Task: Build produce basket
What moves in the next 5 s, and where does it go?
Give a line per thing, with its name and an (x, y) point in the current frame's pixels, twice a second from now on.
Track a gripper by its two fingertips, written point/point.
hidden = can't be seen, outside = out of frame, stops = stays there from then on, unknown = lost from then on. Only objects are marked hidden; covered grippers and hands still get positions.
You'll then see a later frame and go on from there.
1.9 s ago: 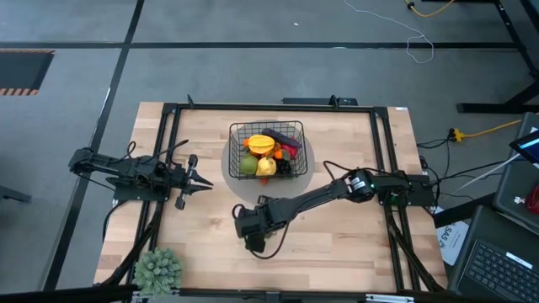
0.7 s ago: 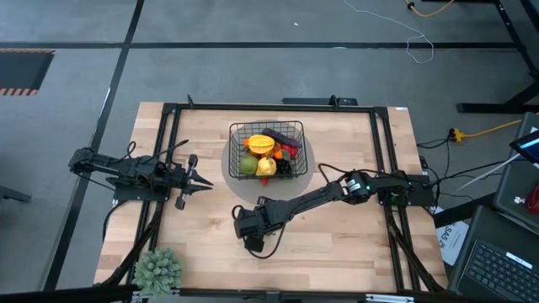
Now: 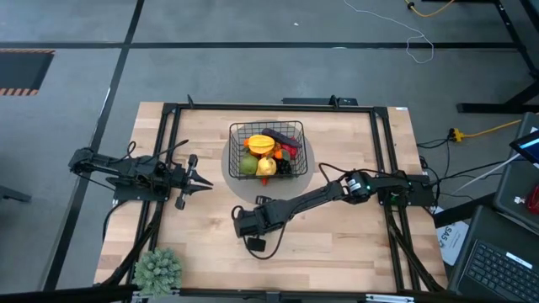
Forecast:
green cucumber: (262, 230) (264, 222) hidden (297, 167) (291, 145) (280, 130) (269, 117) (256, 128) (241, 154) stops
robot's right gripper: (255, 227)/(255, 225) (262, 224)/(262, 221) (278, 209)/(278, 206) (287, 197)/(287, 194) (293, 149)/(294, 146) (300, 103)/(302, 100) (263, 118)/(264, 114) (254, 125)/(255, 118) (247, 130)/(250, 115) (271, 139)/(274, 125) (304, 155)/(308, 140)

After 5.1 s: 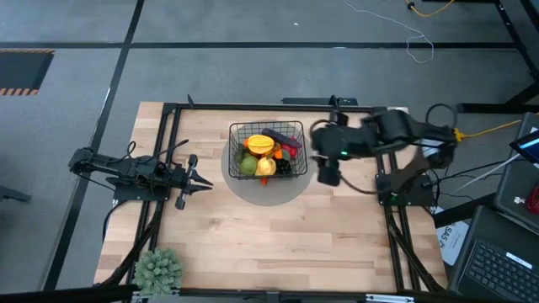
robot's right gripper: (311, 159)/(314, 143) (335, 166)/(337, 152) (341, 178)/(340, 165) (342, 180)/(341, 167) (340, 181)/(339, 168) stops

